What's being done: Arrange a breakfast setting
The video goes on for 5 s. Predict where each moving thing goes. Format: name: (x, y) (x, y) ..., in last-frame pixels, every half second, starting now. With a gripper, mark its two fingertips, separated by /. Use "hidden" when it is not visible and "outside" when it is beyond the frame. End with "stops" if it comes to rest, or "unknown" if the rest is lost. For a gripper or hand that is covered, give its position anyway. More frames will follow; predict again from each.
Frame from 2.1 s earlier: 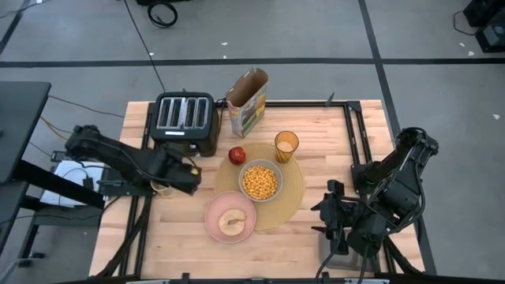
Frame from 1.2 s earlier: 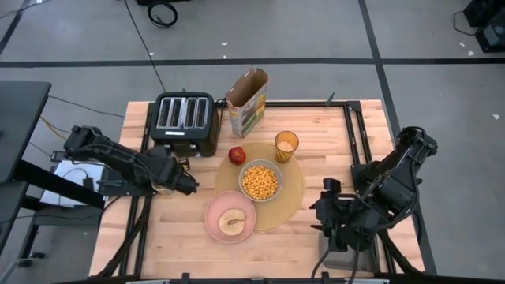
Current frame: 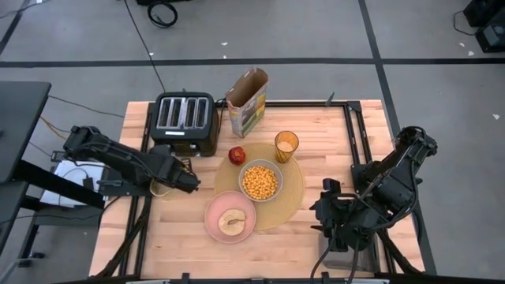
spoon with lavender handle: hidden hidden (228, 156) (258, 220) (270, 225) (271, 223) (269, 223) (266, 219) (262, 216) (263, 220) (263, 222)
robot's left gripper: (164, 166)/(166, 165) (181, 159)/(183, 159) (223, 148)/(224, 149) (250, 224)/(249, 226) (261, 225)/(260, 227) (260, 226)/(259, 228) (261, 223)/(260, 226) (259, 211)/(256, 217) (251, 213)/(250, 215) (250, 219)/(249, 221) (248, 223)/(247, 225)
robot's right gripper: (311, 227)/(310, 210) (307, 226)/(306, 209) (281, 238)/(276, 216) (280, 229)/(266, 205) (286, 238)/(272, 221) (279, 237)/(270, 224) (275, 232)/(271, 227) (269, 224)/(267, 221) (263, 215)/(262, 212) (270, 233)/(262, 222) (266, 227)/(264, 225)

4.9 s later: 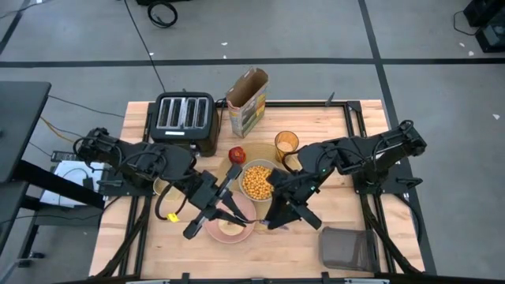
spoon with lavender handle: (264, 222) (258, 217) (254, 210) (252, 200) (250, 190) (247, 181) (248, 177) (252, 175) (256, 174) (273, 183) (283, 189)
robot's left gripper: (247, 224)/(246, 226) (254, 203)/(247, 217) (248, 197)/(242, 209) (219, 176)/(215, 191) (239, 179)/(237, 198) (254, 169)/(253, 184) (253, 180)/(253, 182) (255, 174)/(255, 176) (260, 172)/(260, 174) (252, 166)/(252, 178) (190, 142)/(194, 158)
robot's right gripper: (267, 228)/(264, 224) (264, 224)/(263, 223) (259, 217)/(258, 216) (257, 211)/(256, 210) (253, 197)/(253, 196) (249, 185)/(249, 184) (251, 188)/(250, 181) (260, 193)/(260, 175) (260, 185)/(261, 176) (270, 190)/(271, 188) (318, 222)/(319, 221)

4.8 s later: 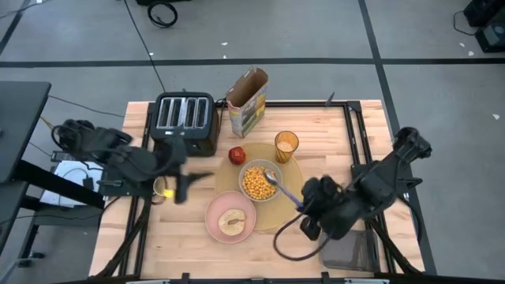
spoon with lavender handle: (283, 189) hidden hidden hidden hidden hidden (295, 183) (296, 184) (293, 186) (290, 183) (288, 183)
robot's left gripper: (214, 156)/(216, 174) (178, 137)/(181, 153) (175, 144)/(176, 160) (175, 146)/(176, 162) (175, 146)/(176, 162) (175, 146)/(176, 162) (180, 147)/(181, 163) (189, 139)/(190, 155) (187, 134)/(190, 151) (181, 129)/(184, 145) (181, 132)/(183, 149)
robot's right gripper: (295, 206)/(295, 205) (318, 228)/(319, 228) (316, 204)/(317, 203) (311, 202)/(312, 202) (304, 201)/(307, 201) (298, 202)/(306, 199) (296, 195)/(304, 190) (297, 193)/(302, 190) (295, 192)/(298, 191) (290, 187)/(293, 187) (287, 187)/(292, 187)

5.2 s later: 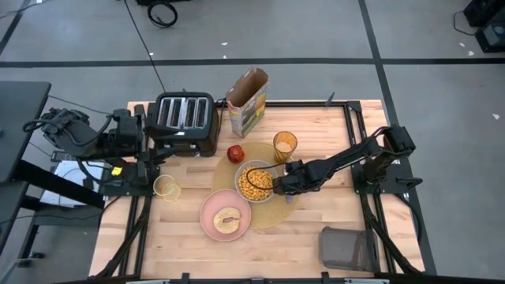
robot's left gripper: (181, 132)/(183, 149) (193, 154)/(191, 172) (233, 158)/(233, 159) (242, 147)/(243, 150) (218, 131)/(219, 134) (202, 139)/(203, 142) (196, 149)/(196, 152) (199, 164)/(199, 167) (199, 165)/(199, 167) stops
robot's right gripper: (286, 188)/(292, 188) (282, 190)/(284, 185) (309, 180)/(308, 178) (327, 130)/(327, 129) (328, 127)/(328, 126) (322, 130)/(323, 129) (322, 149)/(322, 148) (313, 158)/(313, 157) stops

